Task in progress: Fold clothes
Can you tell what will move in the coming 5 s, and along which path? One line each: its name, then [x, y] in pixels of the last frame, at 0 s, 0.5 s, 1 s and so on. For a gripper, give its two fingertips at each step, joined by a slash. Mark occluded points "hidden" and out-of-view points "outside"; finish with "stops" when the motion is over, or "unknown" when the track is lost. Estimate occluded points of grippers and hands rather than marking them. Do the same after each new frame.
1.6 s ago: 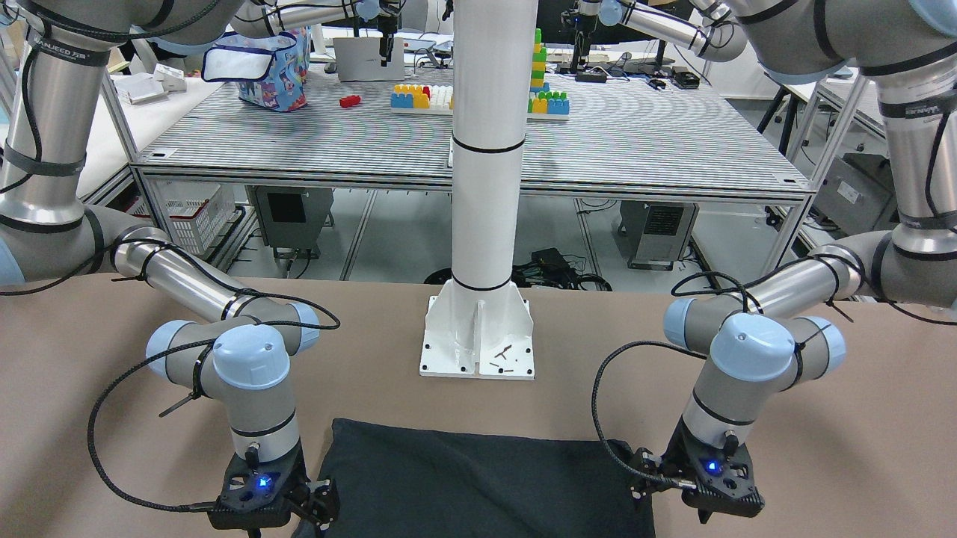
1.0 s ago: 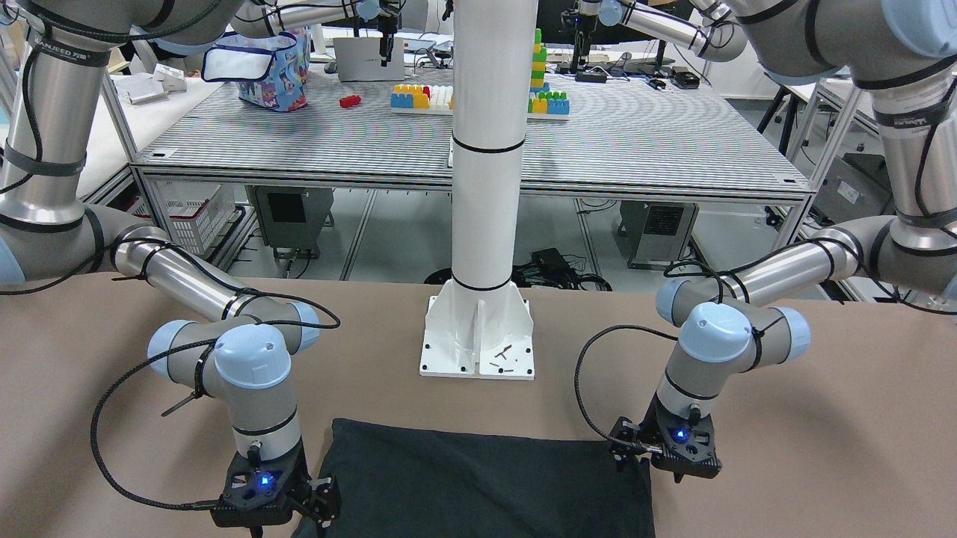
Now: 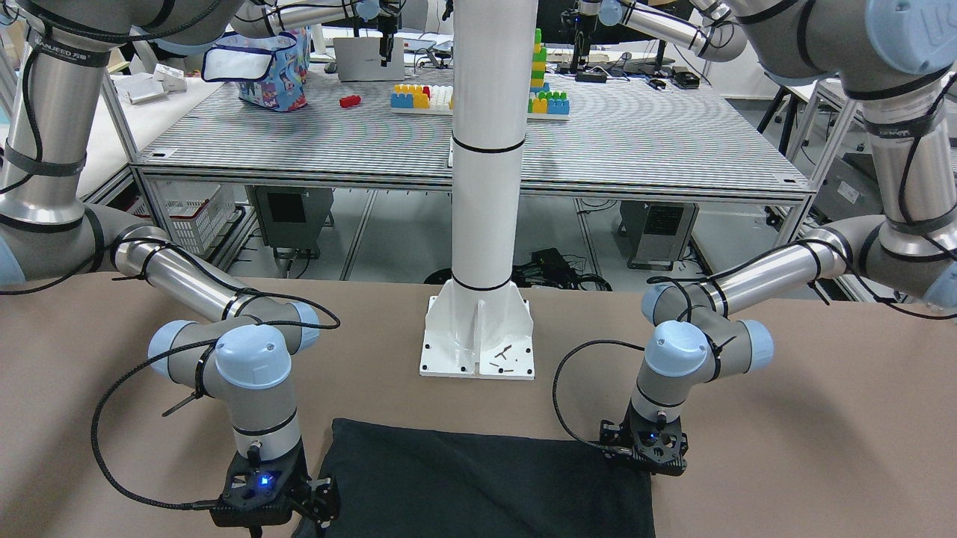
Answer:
black garment: [478, 490] [481, 490] [484, 490] [475, 494] [463, 498] [456, 501] [461, 505] [466, 508] stops
left gripper: [256, 537]/[321, 536] [256, 537]/[321, 536] [256, 537]/[321, 536] [255, 537]/[321, 537] [255, 537]/[320, 537] [255, 537]/[321, 537] [259, 537]/[323, 537] [263, 537]/[325, 537] [290, 537]/[341, 537] [333, 537]/[367, 537] [348, 523]/[374, 523]
right gripper: [610, 465]/[653, 474] [615, 462]/[643, 468] [620, 459]/[633, 463] outside outside outside outside outside outside outside outside

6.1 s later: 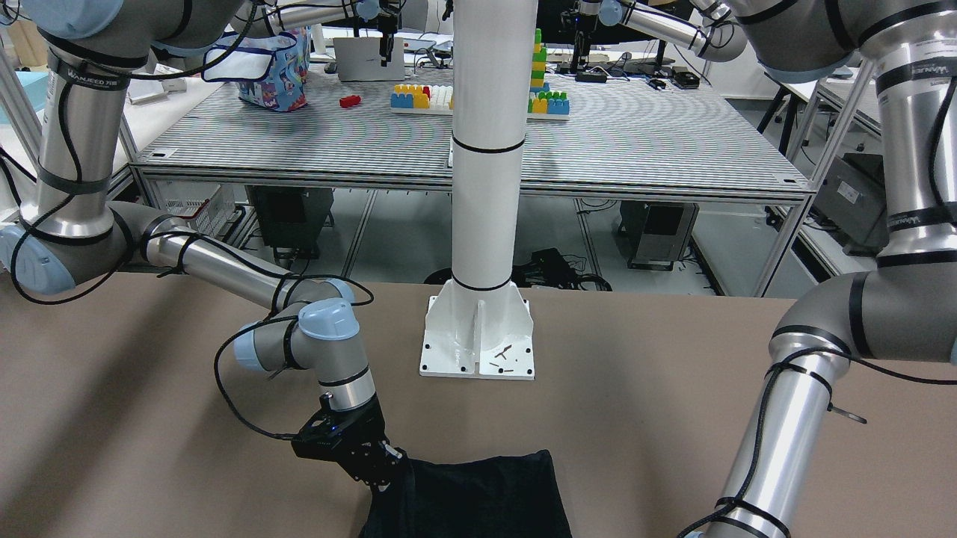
left gripper: [377, 489]/[384, 489] [372, 473]/[407, 466] [368, 459]/[428, 445] [377, 454]/[436, 440] [399, 444]/[440, 437] [418, 436]/[442, 435] [422, 436]/[439, 436] [425, 436]/[437, 436] [422, 435]/[431, 435] [405, 432]/[418, 432] [388, 430]/[405, 428]

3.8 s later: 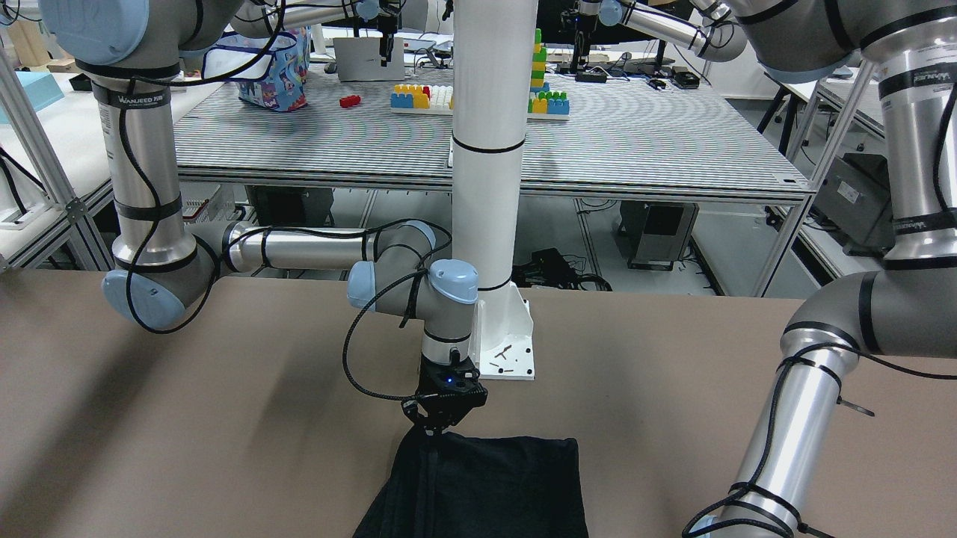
left gripper: [428, 436]/[435, 436] [411, 433]/[422, 433] [394, 431]/[409, 430] [377, 428]/[396, 426] outside outside outside outside outside outside [352, 497]/[395, 512]

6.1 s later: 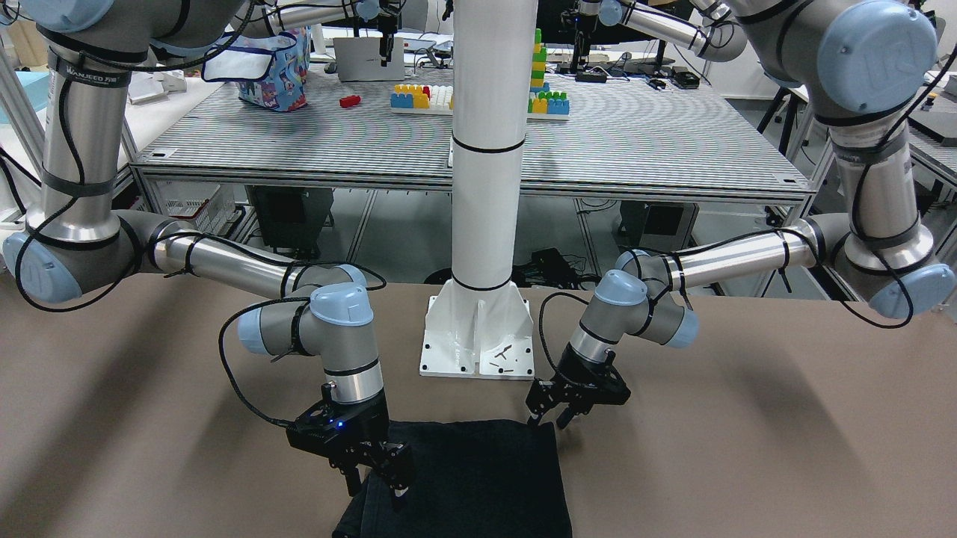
left gripper: [354, 493]/[398, 507] [354, 494]/[398, 508] [354, 495]/[397, 508] [352, 495]/[396, 509] [350, 495]/[395, 509] [346, 492]/[390, 507] [346, 482]/[388, 497] [365, 452]/[400, 464] [383, 421]/[413, 432] [388, 423]/[413, 432] [391, 430]/[411, 438]

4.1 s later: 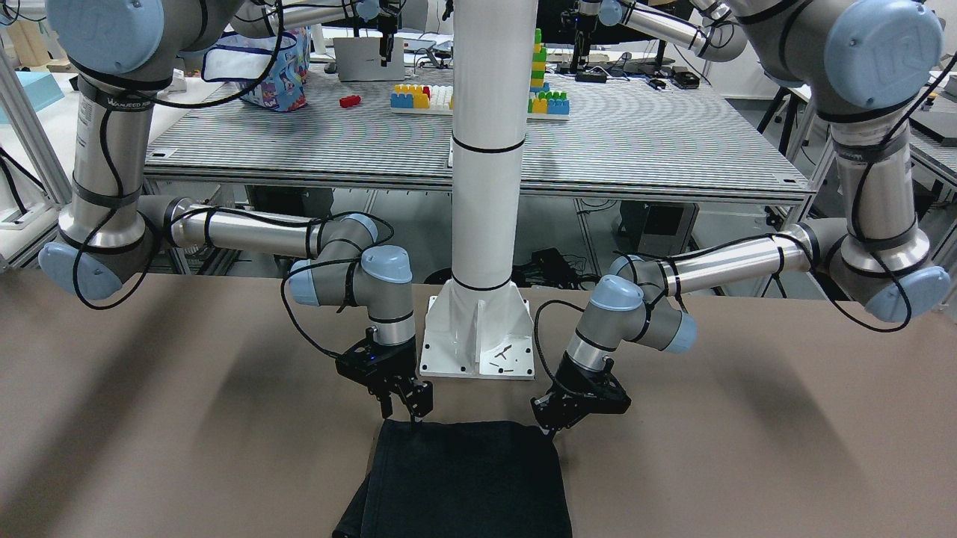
black garment: [462, 484] [462, 484] [462, 484] [462, 484] [462, 484] [462, 484] [462, 484] [462, 484] [462, 483] [459, 471] [458, 465]
left gripper: [386, 417]/[414, 427] [389, 424]/[412, 433] [391, 431]/[411, 439] [388, 434]/[410, 442] [373, 431]/[410, 442] [379, 435]/[410, 444] [386, 439]/[410, 445] [392, 438]/[407, 442] [398, 433]/[406, 436] [402, 401]/[409, 403] [395, 404]/[403, 406]
right gripper: [544, 435]/[550, 438] [544, 435]/[550, 438] [544, 435]/[550, 438] [545, 435]/[551, 438] [546, 435]/[552, 438] [546, 435]/[552, 438] [546, 435]/[552, 438] [546, 435]/[552, 438] [545, 432]/[551, 435] [542, 406]/[548, 409] [540, 392]/[546, 395]

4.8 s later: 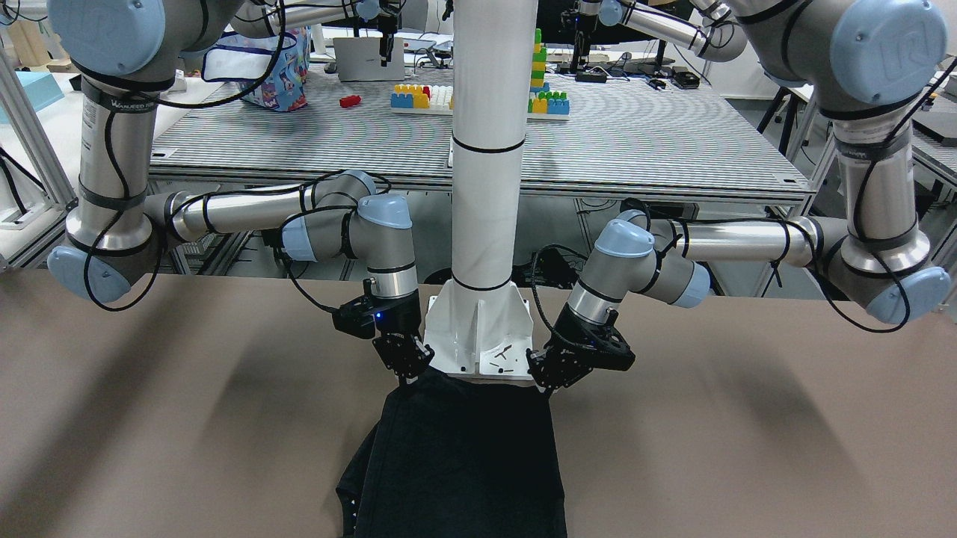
left gripper: [404, 383]/[411, 384] [385, 433]/[393, 434] [365, 483]/[376, 483] [346, 533]/[358, 533] outside outside outside outside outside outside outside

